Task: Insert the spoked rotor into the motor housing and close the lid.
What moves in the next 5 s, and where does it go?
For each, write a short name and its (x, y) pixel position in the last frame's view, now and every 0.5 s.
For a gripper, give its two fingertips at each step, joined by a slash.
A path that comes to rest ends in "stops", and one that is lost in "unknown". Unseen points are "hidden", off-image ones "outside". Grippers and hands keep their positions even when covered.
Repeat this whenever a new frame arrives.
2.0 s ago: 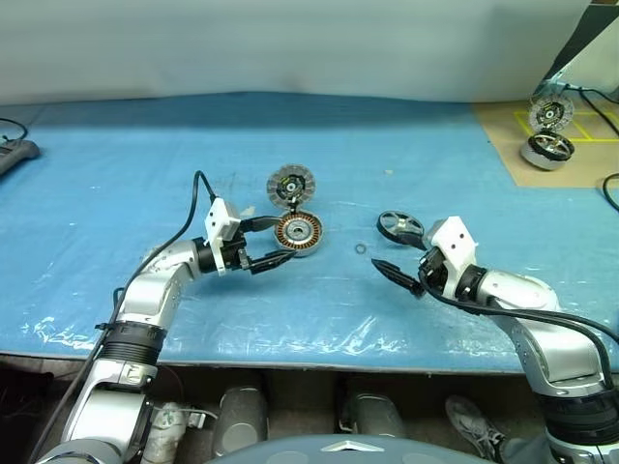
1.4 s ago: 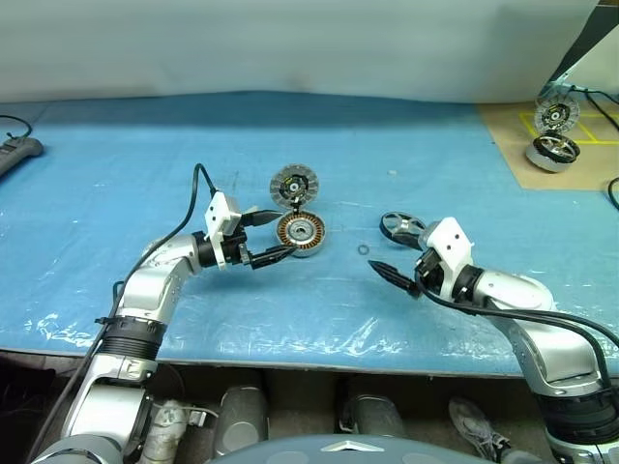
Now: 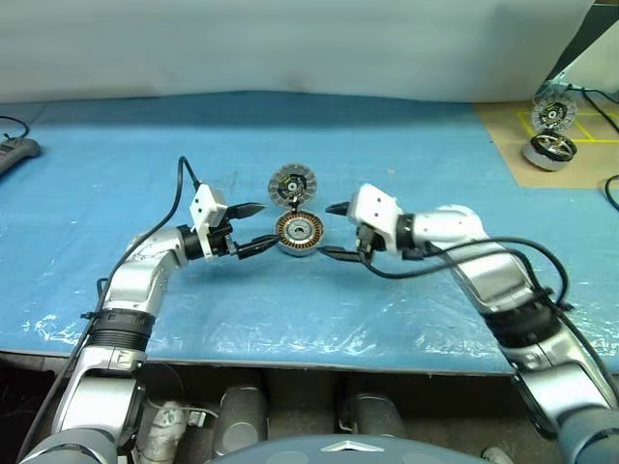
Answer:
motor housing with copper coils: (299, 233) (300, 231) (299, 231) (298, 232) (305, 250) (315, 252) stops
round motor lid with circuit board: (292, 187) (294, 185) (293, 185) (292, 185) (298, 201) (312, 203) (317, 200) stops
left gripper: (266, 206)/(281, 237) (255, 211)/(273, 242) (260, 214)/(278, 243) (263, 217)/(280, 247) (269, 221)/(286, 252) (273, 223)/(290, 254) (276, 220)/(292, 251) (276, 218)/(290, 251) (284, 231)/(295, 267) (285, 227)/(296, 261) (287, 228)/(298, 263)
right gripper: (316, 249)/(325, 210) (294, 259)/(299, 215) (304, 262)/(306, 218) (306, 255)/(309, 228) (312, 271)/(315, 247) (320, 275)/(323, 251) (323, 268)/(326, 242) (329, 252)/(333, 217) (354, 254)/(377, 232) (353, 257)/(375, 241) (350, 254)/(361, 244)

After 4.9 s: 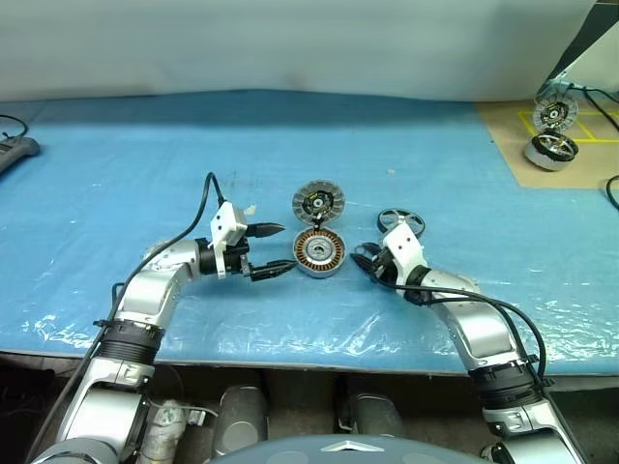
small metal washer: (361, 249) (356, 247) (333, 245) (317, 249) stops
left gripper: (286, 228)/(298, 263) (290, 227)/(301, 262) (289, 224)/(301, 260) (285, 224)/(297, 260) (282, 226)/(295, 260) (280, 225)/(294, 257) (279, 245)/(297, 275) stops
right gripper: (350, 254)/(362, 245) (349, 251)/(358, 242) (329, 249)/(336, 240) (315, 254)/(320, 244) (314, 251)/(319, 242) (314, 250)/(319, 241) (313, 253)/(318, 243) (314, 252)/(319, 242) (314, 250)/(319, 241) (312, 252)/(319, 238) (309, 249)/(318, 230)

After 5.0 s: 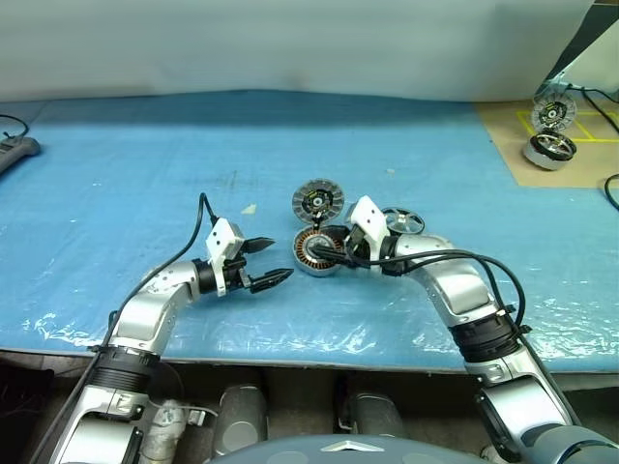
right gripper: (309, 249)/(318, 230) (310, 236)/(315, 231) (316, 246)/(320, 241) (316, 248)/(320, 242) (316, 250)/(320, 244) (307, 214)/(311, 210) (313, 232)/(316, 228) (318, 249)/(320, 246) (320, 250)/(322, 246) (313, 245)/(316, 242) (304, 247)/(307, 243)

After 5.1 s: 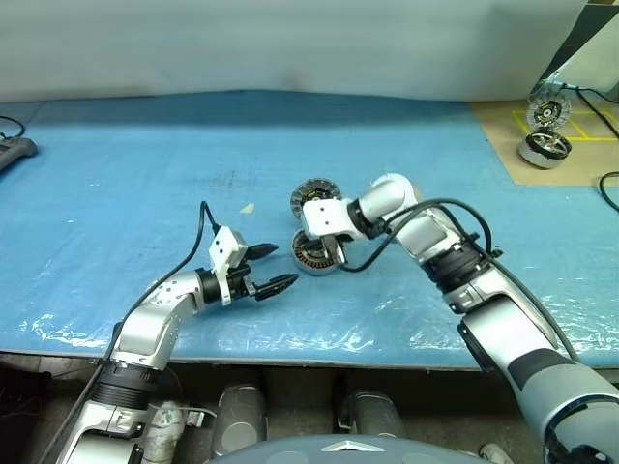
right gripper: (303, 247)/(306, 244) (317, 250)/(319, 246) (318, 246)/(320, 242) (314, 241)/(316, 237) (312, 230)/(315, 226) (312, 237)/(315, 233) (312, 245)/(314, 241) (308, 247)/(311, 243) (305, 242)/(308, 238) (309, 246)/(311, 242) (311, 252)/(314, 248)

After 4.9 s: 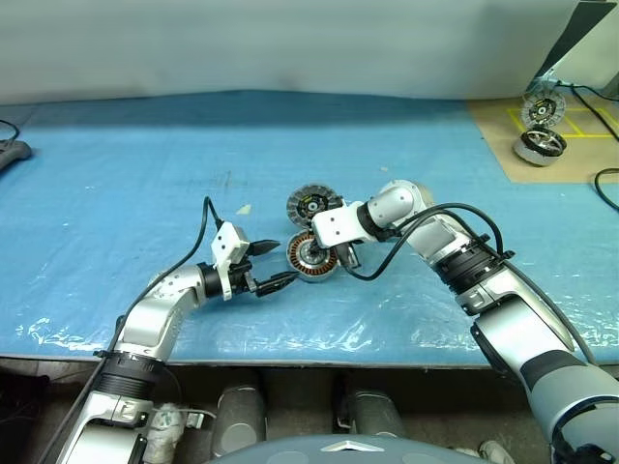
left gripper: (281, 243)/(300, 273) (280, 246)/(299, 276) (280, 247)/(299, 277) (282, 247)/(301, 277) (283, 252)/(303, 282) stops

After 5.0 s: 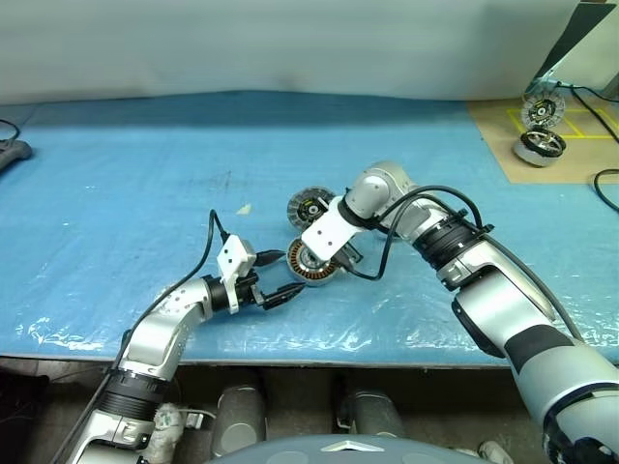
spoked rotor: (395, 221) (395, 221) (395, 221) (395, 221) (394, 220) (395, 220) (397, 221) (394, 224) (378, 233) (336, 241) (332, 248)
left gripper: (286, 253)/(307, 283) (286, 253)/(307, 283) (286, 252)/(306, 283) (281, 243)/(300, 274) (281, 240)/(299, 271) (281, 242)/(301, 273) (281, 246)/(300, 276) (281, 248)/(299, 278) (280, 246)/(298, 276) stops
right gripper: (315, 258)/(318, 254) (314, 261)/(317, 257) (306, 251)/(299, 240) (375, 224)/(378, 211) (403, 214)/(413, 197) (394, 221)/(406, 200) (395, 226)/(402, 210) (395, 230)/(400, 217) (382, 238)/(386, 222) (342, 251)/(346, 233) (336, 258)/(340, 239)

